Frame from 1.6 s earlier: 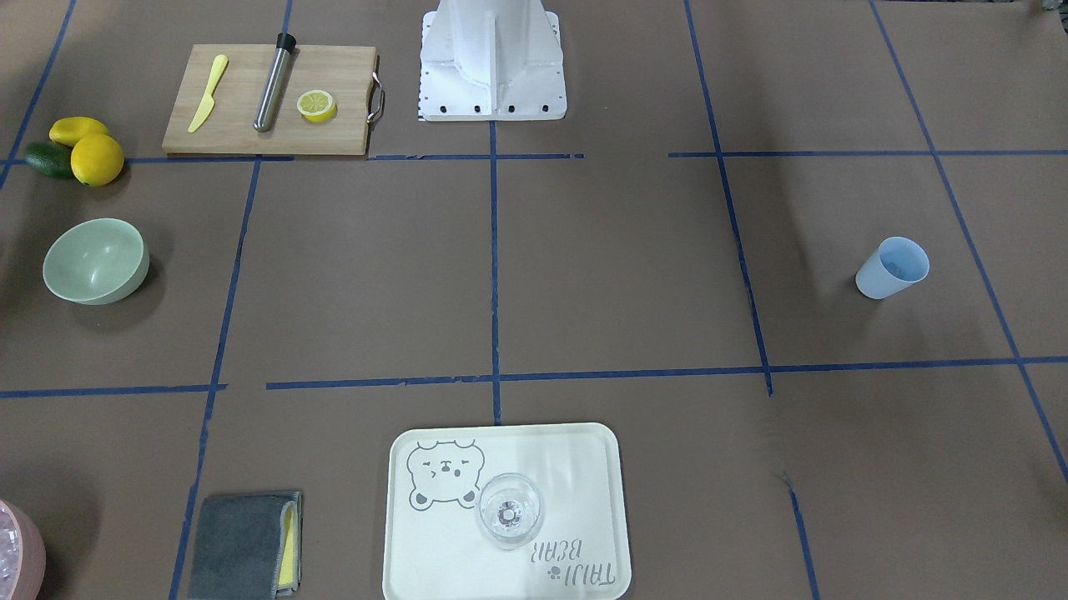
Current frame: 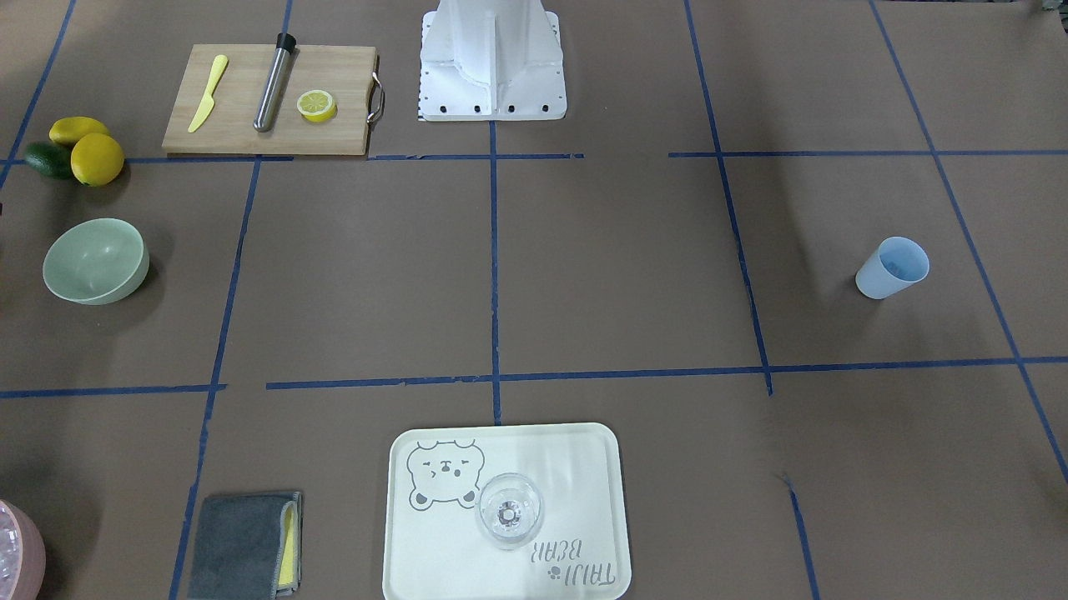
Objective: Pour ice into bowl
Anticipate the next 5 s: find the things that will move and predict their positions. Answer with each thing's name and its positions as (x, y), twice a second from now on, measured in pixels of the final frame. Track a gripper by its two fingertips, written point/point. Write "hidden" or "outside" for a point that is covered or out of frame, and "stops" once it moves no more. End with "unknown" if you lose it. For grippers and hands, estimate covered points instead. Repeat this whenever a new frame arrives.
green bowl: (95, 262) (95, 262) (95, 262) (108, 258) (161, 255) (301, 254) (441, 253) (525, 259) (593, 268) (627, 272) (626, 272)
robot's right gripper: (5, 215)/outside (65, 251)/(6, 271) (88, 262)/(37, 280) (80, 276)/(74, 279) (103, 276)/(101, 277) (237, 282)/(234, 283) (401, 272)/(399, 273) (549, 271)/(546, 271) (596, 275)/(593, 275) (594, 281)/(575, 281) (603, 290)/(543, 293)

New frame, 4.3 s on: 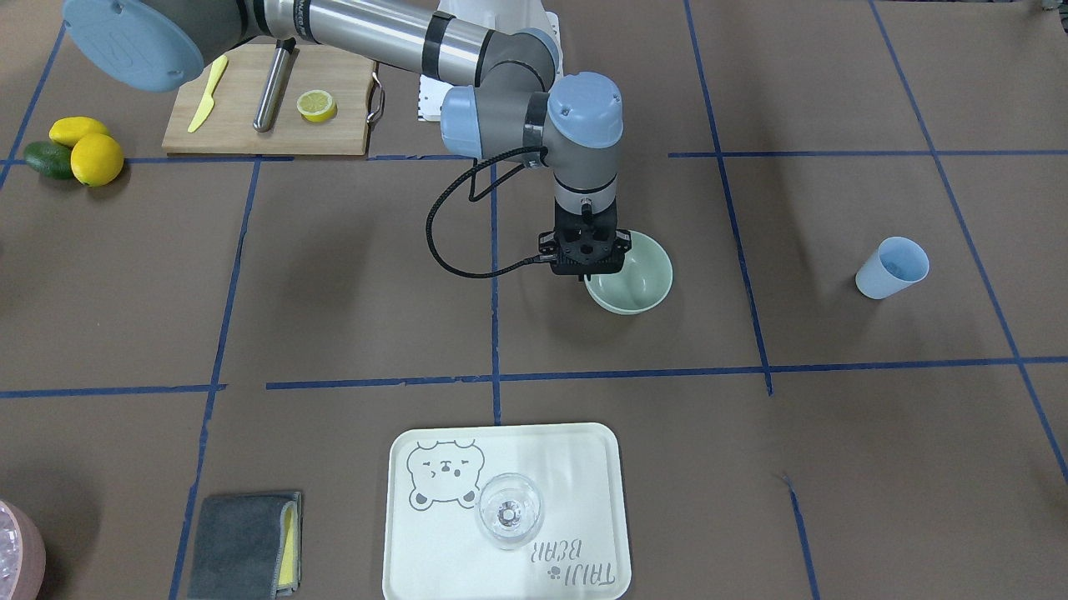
robot's left gripper: outside outside outside outside outside (1046, 240)/(977, 213) (971, 210)/(914, 194) (910, 213)/(860, 205) (880, 240)/(831, 233) (905, 256)/(851, 248) (913, 275)/(857, 269)
robot's right gripper: (589, 278)/(586, 278) (611, 278)/(570, 280) (535, 315)/(468, 321) (290, 358)/(217, 379) (1, 354)/outside outside outside stops

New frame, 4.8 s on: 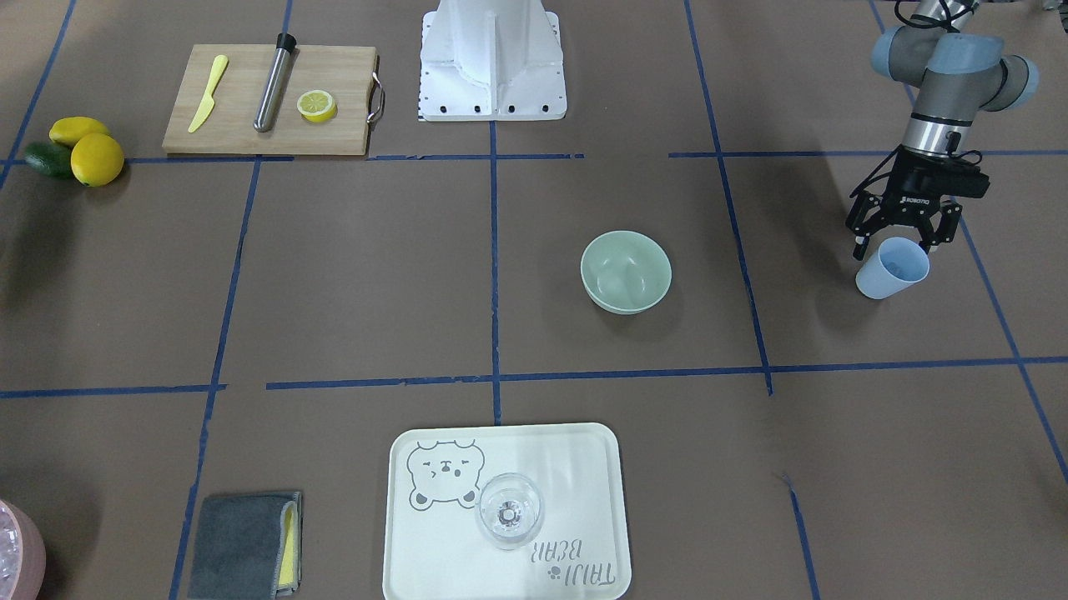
light blue cup: (893, 268) (896, 272) (897, 275) (897, 275) (893, 270) (874, 280) (850, 296) (785, 297) (708, 294) (690, 290) (690, 285)
robot's left gripper: (915, 266)/(860, 260) (916, 283)/(861, 277) (920, 288)/(870, 283) (919, 288)/(869, 282) (908, 285)/(869, 278) (915, 285)/(868, 272) (881, 310)/(831, 295) (843, 326)/(793, 318) (730, 307)/(695, 308) (701, 292)/(679, 297) (699, 288)/(689, 295)

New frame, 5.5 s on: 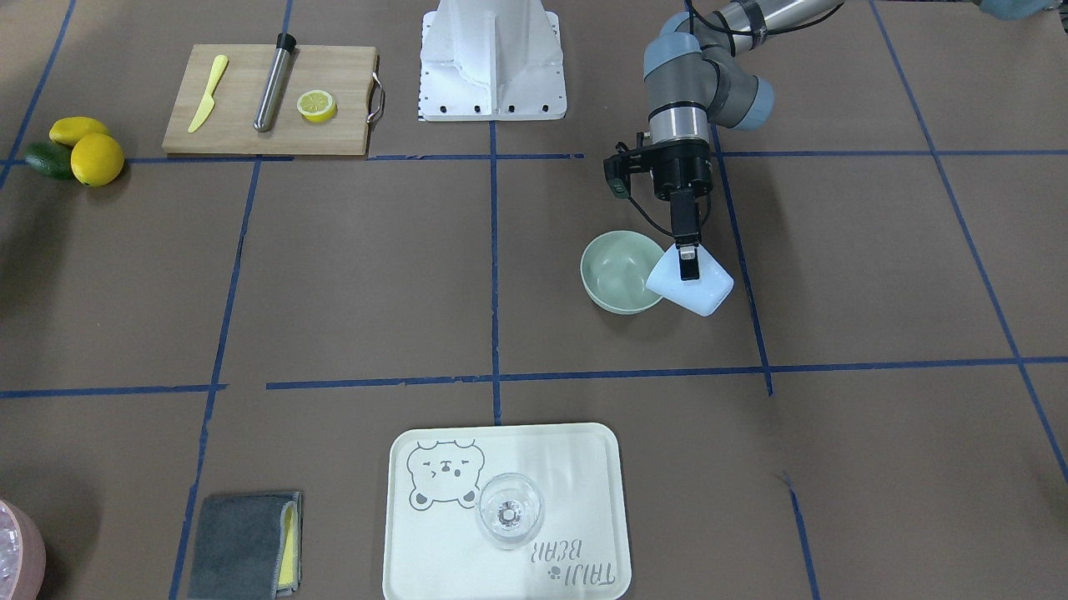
light blue cup: (689, 280) (691, 274) (692, 270) (691, 268) (694, 264) (697, 260) (696, 252) (691, 243) (674, 242) (701, 248) (739, 257)
robot's left gripper: (693, 278)/(697, 288) (692, 273)/(705, 283) (690, 270)/(705, 280) (688, 269)/(703, 279) (688, 269)/(704, 279) (691, 263)/(712, 273) (691, 254)/(713, 267) (696, 238)/(698, 258) (700, 244)/(664, 255) (685, 233)/(636, 225) (690, 240)/(643, 228)

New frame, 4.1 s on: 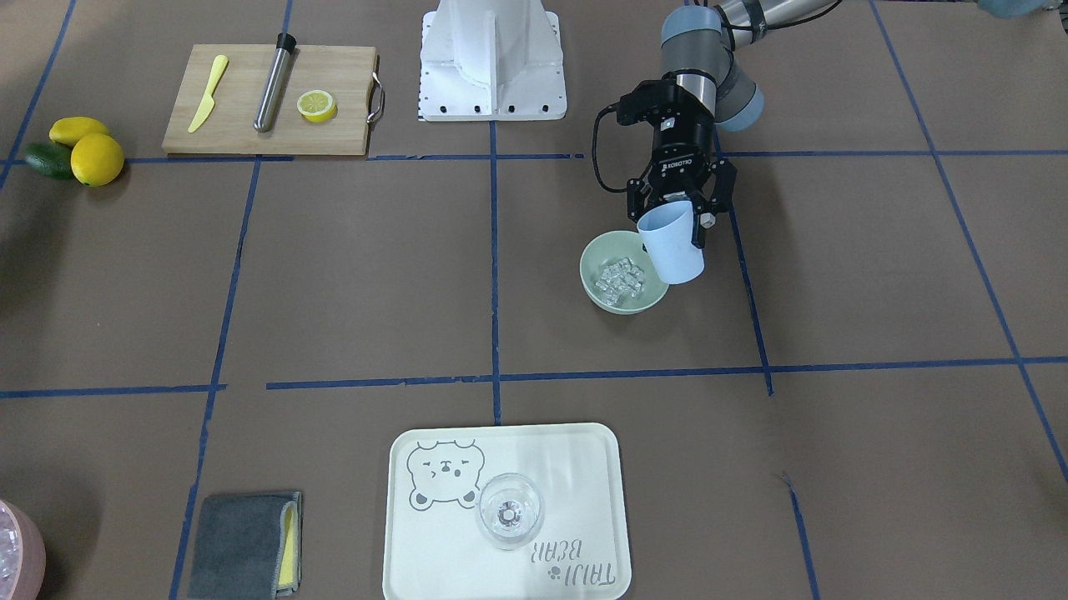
light blue cup: (671, 242) (709, 250) (748, 259) (786, 267) (823, 267) (858, 265) (894, 264) (895, 261) (890, 259) stops
robot's left gripper: (698, 244)/(655, 251) (683, 231)/(634, 220) (701, 248)/(654, 236) (795, 281)/(752, 271) (890, 272)/(851, 270) (920, 271)/(883, 272) (920, 272)/(882, 274) (913, 272)/(875, 272) (904, 270)/(867, 270) (912, 264)/(857, 262) (964, 269)/(899, 263)

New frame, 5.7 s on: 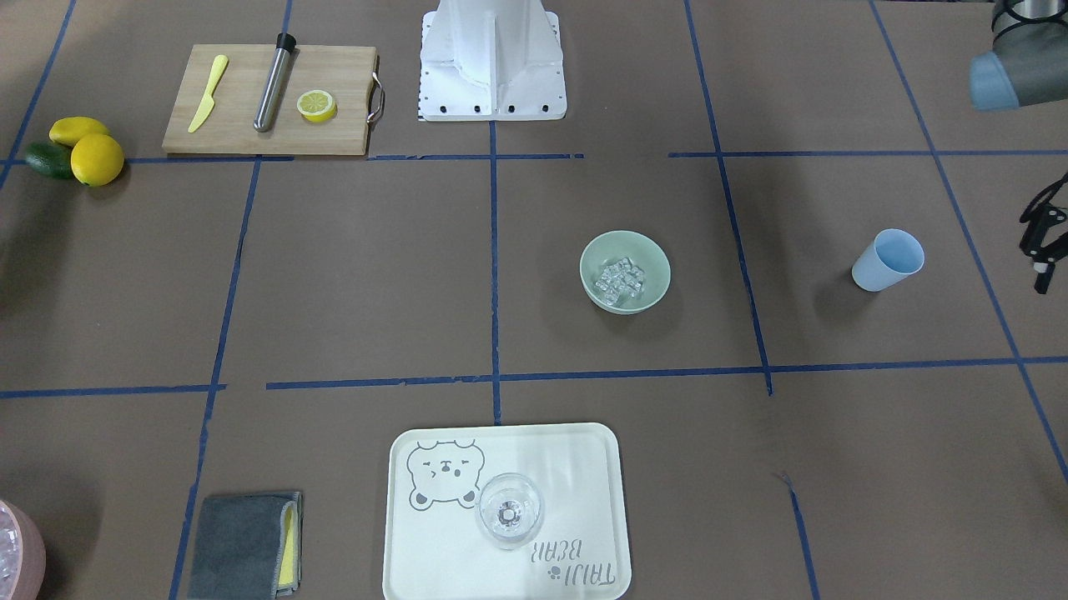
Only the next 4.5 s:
robot's left gripper: outside/(1045, 289) outside outside outside stops
robot's right gripper: outside outside outside (196, 224)/(127, 253) (426, 215)/(358, 233) (571, 250)/(504, 257) (601, 276)/(539, 279) (601, 282)/(545, 285) (594, 282)/(558, 285) (580, 280)/(577, 281)

